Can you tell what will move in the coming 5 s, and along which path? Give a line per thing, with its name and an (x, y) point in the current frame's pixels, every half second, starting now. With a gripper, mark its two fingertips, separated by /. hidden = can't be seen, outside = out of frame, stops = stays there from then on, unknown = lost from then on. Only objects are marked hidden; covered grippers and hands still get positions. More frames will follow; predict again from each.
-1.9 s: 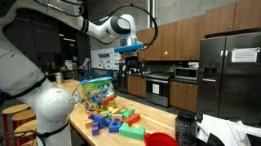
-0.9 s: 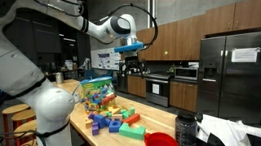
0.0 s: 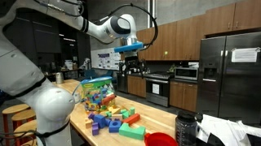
gripper: (142, 80)/(127, 82) (141, 83)/(125, 85) (135, 90)/(120, 90) (134, 89)/(120, 90) (131, 93)/(118, 94) (127, 97)/(114, 99) (126, 98)/(113, 100) (127, 100)/(114, 102) (129, 104)/(117, 107) (131, 106)/(120, 110) (130, 107)/(119, 110)

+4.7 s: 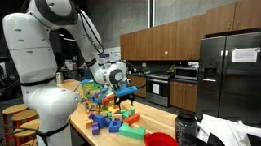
gripper: (132, 106)/(121, 109) (128, 109)/(117, 112) (138, 106)/(128, 110) (140, 107)/(131, 111) (139, 108)/(129, 110) (139, 111)/(130, 113) (138, 111)/(129, 113) (138, 111)/(129, 112) (138, 111)/(128, 113) (136, 112)/(129, 114) (135, 113)/(131, 114)

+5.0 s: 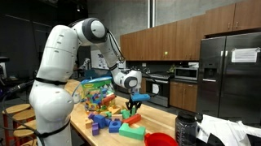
green cylinder block: (133, 112) (134, 111) (136, 109) (137, 107) (139, 105) (129, 105) (119, 106) (118, 106) (117, 108) (116, 110) (114, 113)
gripper: (135, 113)/(131, 114) (136, 113)/(132, 113) (138, 109)/(134, 110) (142, 106)/(137, 107) (142, 106)/(137, 107) (129, 108)/(124, 109) (121, 107)/(116, 108) (120, 108)/(115, 109) (122, 106)/(118, 107) (122, 108)/(118, 109) (117, 114)/(114, 113)

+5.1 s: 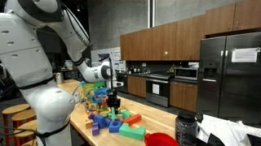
green cylinder block: (114, 113) (114, 115) (114, 116) (115, 117) (117, 117) (119, 116) (121, 115) (124, 115) (125, 114) (123, 113) (121, 112)
blue block with round hole: (115, 126) (115, 126) (115, 126) (115, 126) (118, 125) (120, 123) (122, 122) stops
long red block: (132, 120) (132, 120) (132, 120) (133, 120) (135, 119) (137, 119) stops
small green block: (126, 114) (126, 114) (126, 114) (126, 114) (128, 114) (130, 114) stops
tan wooden block: (117, 118) (117, 118) (117, 118) (118, 117) (120, 117) (123, 116) (125, 115) stops
gripper: (117, 114)/(113, 114) (115, 117)/(112, 116) (116, 117)/(112, 117) (117, 119)/(114, 119) (118, 120)/(115, 120) (121, 117)/(119, 116) (123, 116)/(121, 115) (126, 116)/(124, 114) (127, 115)/(125, 113) (122, 114)/(120, 112) (124, 114)/(121, 112)

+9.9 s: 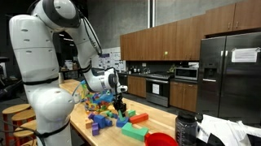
gripper: (124, 117)/(121, 116) (124, 117)/(121, 116) (125, 118)/(122, 116) (125, 118)/(122, 117) (125, 119)/(122, 117) (127, 120)/(122, 117) (129, 120)/(122, 116) (131, 113)/(122, 111) (133, 106)/(123, 105) (132, 104)/(122, 104) (132, 104)/(121, 104)

